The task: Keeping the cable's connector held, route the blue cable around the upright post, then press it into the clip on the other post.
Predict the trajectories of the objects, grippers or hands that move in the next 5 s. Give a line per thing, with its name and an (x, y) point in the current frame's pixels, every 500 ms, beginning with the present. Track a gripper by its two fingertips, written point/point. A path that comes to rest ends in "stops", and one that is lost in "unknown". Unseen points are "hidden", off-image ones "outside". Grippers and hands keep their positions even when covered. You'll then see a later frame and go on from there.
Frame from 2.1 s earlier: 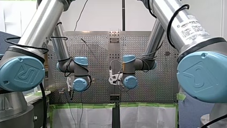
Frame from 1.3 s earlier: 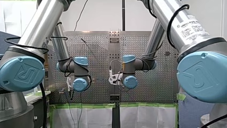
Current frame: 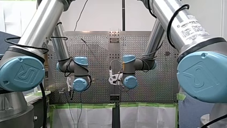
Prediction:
blue cable with connector: (82, 98) (82, 98) (82, 98) (82, 98) (82, 98) (82, 98) (82, 98) (80, 99) (78, 101) (77, 99) (77, 94)
left gripper: (88, 78)/(88, 80) (88, 78)/(88, 80) (88, 78)/(88, 80) (88, 78)/(88, 80) (88, 78)/(88, 80) (88, 78)/(88, 80) (88, 78)/(88, 80) (87, 80)/(87, 83) (84, 84)/(84, 86) (83, 81)/(83, 83) (83, 73)/(83, 75)
right gripper: (126, 78)/(126, 80) (126, 78)/(126, 80) (126, 78)/(126, 80) (126, 78)/(126, 80) (126, 78)/(126, 80) (126, 78)/(126, 80) (126, 78)/(126, 80) (126, 81)/(126, 83) (126, 87)/(126, 89) (124, 82)/(124, 84) (123, 70)/(123, 72)

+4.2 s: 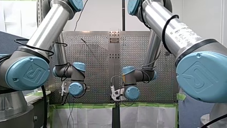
blue cable with connector: (77, 101) (77, 97) (76, 92) (76, 87) (75, 82) (74, 77) (74, 74) (73, 74) (72, 74) (70, 75) (69, 77)
left gripper: (83, 86)/(83, 88) (83, 78)/(83, 80) (84, 70)/(84, 72) (83, 61)/(83, 63) (82, 50)/(82, 52) (80, 38)/(80, 40) (79, 34)/(79, 36) (77, 34)/(77, 36) (75, 34)/(75, 36) (75, 37)/(75, 39) (76, 41)/(76, 43)
right gripper: (126, 89)/(126, 91) (124, 77)/(124, 79) (122, 65)/(122, 67) (120, 54)/(120, 56) (118, 46)/(118, 48) (117, 38)/(117, 40) (115, 34)/(115, 37) (113, 34)/(113, 36) (111, 34)/(111, 36) (111, 37)/(111, 39) (111, 41)/(111, 43)

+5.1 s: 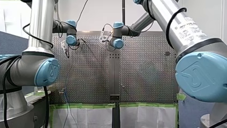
blue cable with connector: (69, 78) (74, 80) (78, 82) (82, 84) (84, 85) (87, 86) (87, 88) (87, 89) (88, 88) (89, 87) (90, 86)
left gripper: (76, 42)/(76, 44) (78, 46)/(78, 48) (79, 49)/(79, 51) (80, 52)/(80, 54) (81, 54)/(81, 56) (82, 56)/(82, 58) stops
right gripper: (111, 41)/(111, 43) (112, 48)/(112, 51) (112, 56)/(112, 58) (112, 63)/(112, 65) (113, 70)/(113, 72) (114, 78)/(114, 80) (115, 89)/(115, 91) (117, 101)/(117, 103) (120, 107)/(120, 109) (122, 110)/(122, 112) (123, 107)/(123, 109)

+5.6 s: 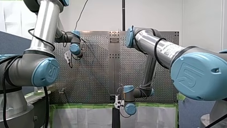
blue cable with connector: (91, 83) (93, 82) (95, 81) (97, 81) (97, 80) (97, 80) (97, 80) (96, 79) stops
left gripper: (82, 56)/(82, 58) (81, 56)/(81, 58) (81, 56)/(81, 59) (82, 57)/(82, 59) (83, 58)/(83, 60) (81, 60)/(81, 62) (79, 61)/(79, 64) (78, 59)/(77, 61) (78, 57)/(77, 59) (79, 55)/(77, 57) (78, 50)/(77, 52)
right gripper: (123, 100)/(123, 102) (126, 100)/(126, 102) (131, 98)/(131, 100) (135, 97)/(135, 99) stops

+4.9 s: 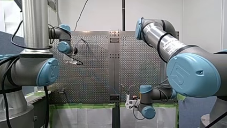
left gripper: (79, 52)/(77, 53) (77, 46)/(76, 47) (77, 42)/(76, 44) (77, 39)/(76, 40) (78, 37)/(77, 38) (79, 37)/(78, 39) (81, 38)/(80, 40) (80, 37)/(79, 39) stops

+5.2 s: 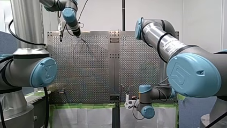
left gripper: (80, 36)/(78, 39) (84, 36)/(83, 39) (91, 36)/(90, 39) (98, 42)/(97, 45) (97, 48)/(96, 50) (95, 50)/(94, 52) (93, 53)/(92, 54) (91, 57)/(90, 58) (91, 58)/(90, 59) stops

